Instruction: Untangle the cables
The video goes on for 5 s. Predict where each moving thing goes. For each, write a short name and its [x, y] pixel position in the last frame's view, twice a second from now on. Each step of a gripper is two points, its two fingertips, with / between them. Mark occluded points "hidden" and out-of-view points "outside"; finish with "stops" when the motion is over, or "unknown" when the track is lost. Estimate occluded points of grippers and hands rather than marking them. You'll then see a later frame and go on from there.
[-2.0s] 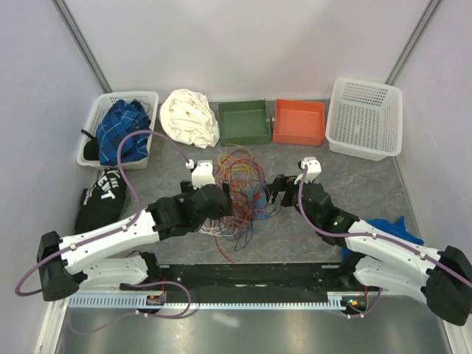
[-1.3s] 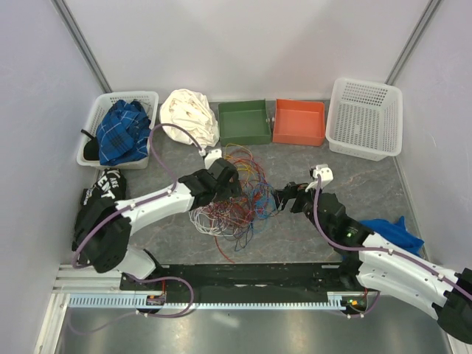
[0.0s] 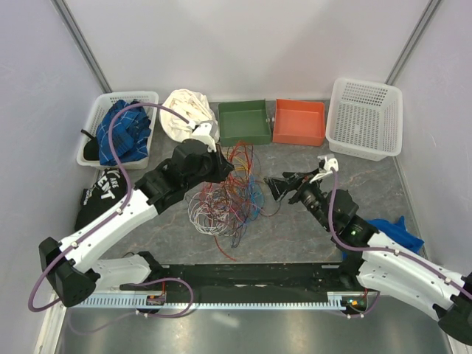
robot's left gripper: [232, 166]/[232, 166] [233, 175]/[233, 175] [232, 177]/[232, 177] [231, 181]/[231, 181] [226, 175]/[226, 175] [228, 176]/[228, 176] [211, 177]/[232, 178] [197, 158]/[221, 159] [238, 162]/[249, 176] [247, 164]/[257, 172] [253, 161]/[253, 161]
robot's right gripper: [265, 178]/[283, 173] [248, 164]/[258, 162] [246, 158]/[248, 164] [238, 154]/[237, 162] [238, 166]/[239, 176] [233, 154]/[233, 162] [231, 151]/[231, 151] [245, 129]/[245, 129] [247, 140]/[247, 140] [246, 143]/[246, 143] [247, 144]/[259, 141]

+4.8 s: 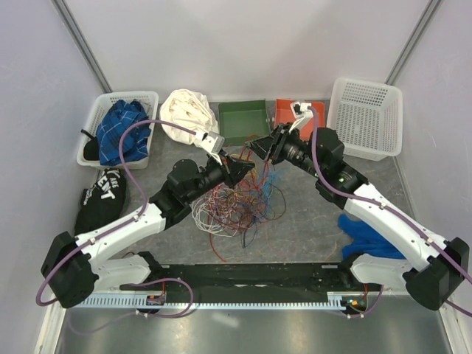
thick red cable: [240, 186] [231, 180] [229, 169] [231, 165] [230, 163] [222, 149] [225, 152] [228, 155] [226, 149] [222, 137] [219, 128]
robot's left gripper: [254, 163]/[254, 163] [240, 138]/[240, 138] [233, 99]/[233, 99] [242, 95]/[242, 95] [234, 92]/[234, 92] [212, 64]/[212, 64] [221, 72]/[221, 72] [226, 77]/[226, 77] [227, 73]/[227, 73] [202, 36]/[202, 36] [194, 19]/[194, 19]
robot's right gripper: [247, 144]/[252, 143] [265, 149]/[283, 144] [265, 162]/[281, 156] [248, 150]/[254, 148] [254, 172]/[254, 172] [264, 198]/[267, 198] [266, 154]/[282, 150] [240, 169]/[252, 161] [242, 172]/[242, 172] [252, 195]/[252, 195] [262, 204]/[262, 204]

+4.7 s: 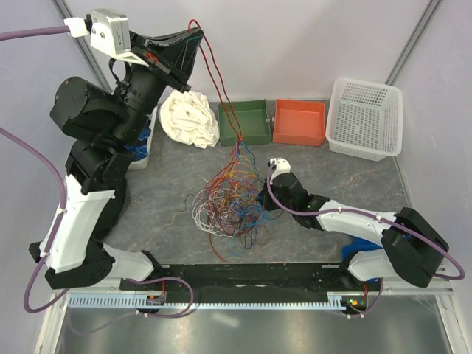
thick red cable: [220, 131] [218, 125] [217, 119] [219, 121] [222, 128] [234, 140] [247, 149] [250, 153] [248, 156] [247, 161] [248, 162]
robot's left gripper: [200, 28]/[200, 28] [174, 1]/[174, 1] [185, 8]/[185, 8] [195, 14]/[195, 14] [203, 25]/[203, 25] [193, 74]/[193, 74] [203, 122]/[229, 126] [208, 129]/[231, 146] [236, 156]/[254, 184] [231, 138]/[256, 157] [221, 150]/[247, 164]
robot's right gripper: [258, 198]/[258, 198] [267, 213]/[267, 213] [255, 195]/[272, 189] [245, 171]/[263, 164] [236, 148]/[237, 147] [249, 86]/[249, 86] [264, 64]/[264, 64] [267, 64]/[267, 64] [262, 74]/[262, 74] [258, 89]/[258, 89] [266, 91]/[266, 91]

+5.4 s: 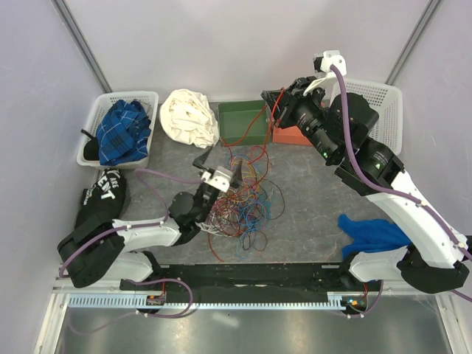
thick red cable: [248, 162] [248, 161] [248, 165] [246, 165] [243, 164] [242, 164] [243, 164] [243, 164] [259, 129] [273, 119] [288, 118]
robot's left gripper: [215, 144]/[241, 157] [223, 117]/[223, 117] [219, 148]/[223, 152] [233, 152]/[246, 180] [254, 169]/[266, 198] [257, 160]/[273, 185] [254, 169]/[273, 187] [257, 162]/[280, 176] [248, 153]/[272, 166] [223, 142]/[250, 154] [207, 118]/[237, 126]
robot's right gripper: [265, 92]/[265, 92] [266, 94]/[266, 94] [268, 94]/[268, 94] [259, 99]/[259, 99] [253, 99]/[253, 99] [251, 103]/[251, 103] [252, 102]/[252, 102] [253, 102]/[253, 102] [271, 35]/[271, 35] [278, 19]/[278, 19] [289, 7]/[289, 7]

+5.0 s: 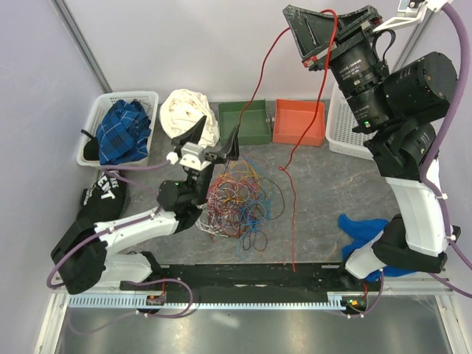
thick red cable: [289, 118] [292, 118] [291, 124] [278, 123] [271, 129] [272, 131] [272, 132] [271, 134] [270, 134] [266, 136] [264, 139]
robot's left gripper: [207, 115]/[237, 124] [226, 113]/[253, 125] [210, 127]/[236, 143] [239, 124]/[258, 138] [234, 135]/[234, 135] [237, 161]/[245, 181] [250, 150]/[260, 179] [223, 155]/[238, 184] [218, 134]/[238, 156] [230, 133]/[240, 160] [240, 155]/[240, 184]
robot's right gripper: [290, 8]/[290, 8] [298, 14]/[298, 14] [291, 19]/[291, 19] [271, 31]/[271, 31] [275, 34]/[275, 34] [270, 35]/[270, 35] [264, 42]/[264, 42] [266, 42]/[266, 42] [265, 45]/[265, 45] [264, 48]/[264, 48] [262, 49]/[262, 49]

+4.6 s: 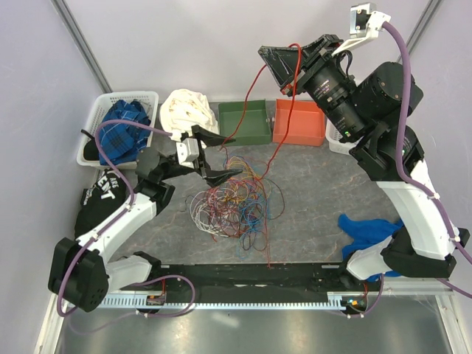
thick red cable: [265, 136] [264, 139] [263, 143] [265, 144] [283, 120] [245, 61] [230, 69] [231, 74] [234, 76] [249, 91] [271, 107]
robot's left gripper: [235, 140]/[241, 168] [243, 158]/[242, 187] [268, 175]/[265, 205] [264, 189]/[264, 189] [257, 122]/[257, 122] [239, 32]/[239, 32] [243, 18]/[243, 18] [241, 10]/[241, 10] [243, 15]/[243, 15] [248, 57]/[248, 57] [280, 80]/[280, 80]
robot's right gripper: [264, 48]/[264, 48] [260, 50]/[260, 50] [247, 55]/[247, 55] [253, 58]/[253, 58] [281, 98]/[283, 98] [262, 151]/[284, 145] [236, 161]/[257, 152] [215, 168]/[232, 154] [209, 169]/[211, 168] [256, 107]/[256, 107] [291, 98]/[291, 98]

